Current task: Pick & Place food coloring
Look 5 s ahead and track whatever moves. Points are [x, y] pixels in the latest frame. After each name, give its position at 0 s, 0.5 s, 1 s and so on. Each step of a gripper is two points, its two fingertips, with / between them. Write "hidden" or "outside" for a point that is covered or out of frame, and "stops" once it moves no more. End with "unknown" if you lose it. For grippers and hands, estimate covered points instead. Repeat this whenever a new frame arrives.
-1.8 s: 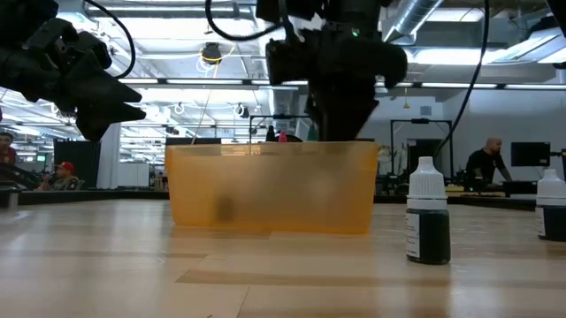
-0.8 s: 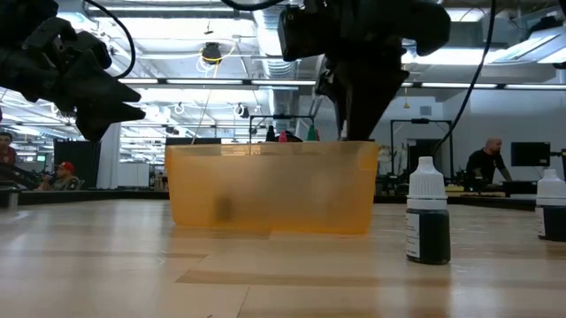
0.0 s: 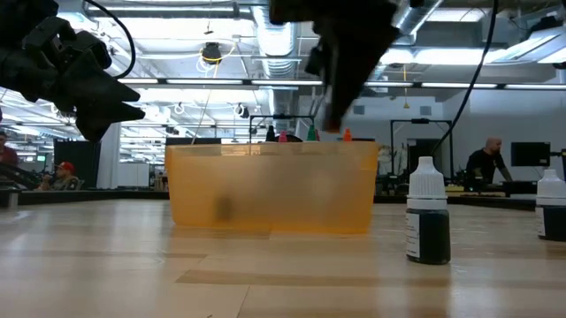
robot's right gripper: [338, 119]/[333, 124] [312, 107]/[310, 113] [299, 144]/[299, 148] [287, 172]/[287, 173] [289, 187]/[289, 186] [281, 192]/[282, 191] [286, 193]/[286, 192] [285, 192]/[285, 192] [283, 192]/[284, 191] [289, 189]/[289, 188] [313, 124]/[309, 128]

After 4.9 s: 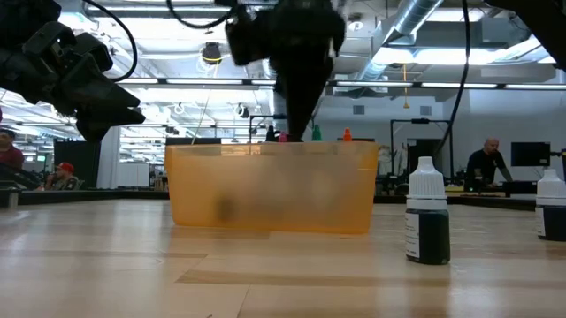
small dark bottle with white cap: [552, 206] [552, 206] [552, 206] [552, 206] [551, 206] [551, 206] [551, 206] [551, 206] [548, 206] [491, 173] hidden
robot's right gripper: [296, 139]/[294, 143] [364, 97]/[357, 103] [475, 88]/[463, 97] outside/[549, 136] outside/[564, 191] outside/[553, 214] [557, 215]/[535, 211] [559, 222]/[535, 219] [548, 221]/[535, 219] [509, 195]/[501, 196] [364, 117]/[365, 121]

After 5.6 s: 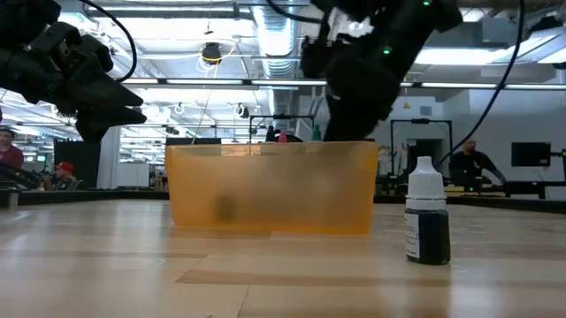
robot's right gripper: [318, 164]/[319, 165] [319, 181]/[321, 180] [332, 188]/[332, 188] [335, 190]/[336, 190] [335, 191]/[335, 189] [335, 191]/[335, 189] [333, 157]/[332, 158] [446, 73]/[425, 84] [516, 125]/[460, 134] [463, 197]/[419, 196] [433, 189]/[396, 190]

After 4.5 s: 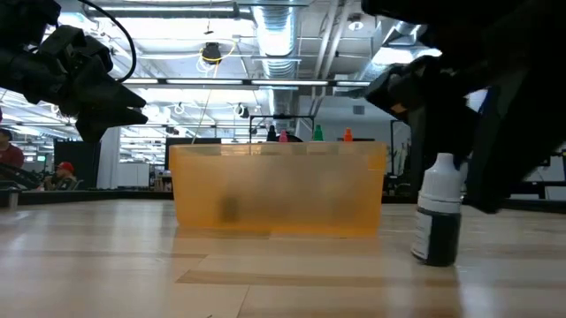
small dark bottle with white cap: [439, 212] [433, 214] [431, 213] [429, 213] [427, 213] [410, 184] [377, 113] [332, 90] hidden hidden hidden
robot's right gripper: [463, 197]/[419, 196] [433, 189]/[396, 190] [431, 190]/[399, 191] [440, 198]/[407, 198] [436, 198]/[408, 197] [424, 193]/[409, 193] [388, 88]/[378, 94] [336, 83]/[333, 87] [305, 139]/[306, 140] [299, 160]/[300, 160] [300, 179]/[301, 178]

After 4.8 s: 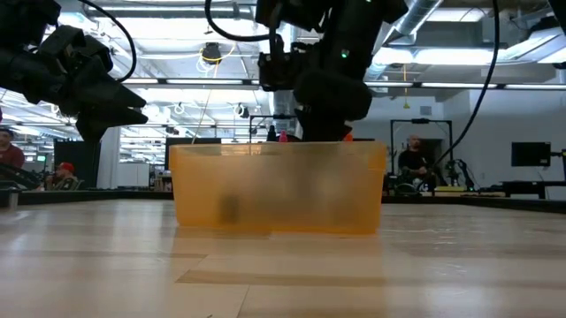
robot's left gripper: [147, 119]/[144, 106] [147, 119]/[144, 106] [147, 119]/[144, 105] [147, 119]/[144, 105] [148, 118]/[145, 104] [148, 98]/[141, 82] [148, 71]/[139, 54] [146, 72]/[136, 55] [145, 78]/[135, 64] stops
robot's right gripper: [302, 180]/[302, 179] [302, 180]/[302, 178] [302, 180]/[303, 179] [302, 181]/[303, 178] [301, 93]/[302, 96] [368, 78]/[365, 85] [440, 55]/[435, 67] [476, 71]/[470, 84] [490, 54]/[477, 67] [480, 51]/[466, 63] [483, 48]/[467, 60]

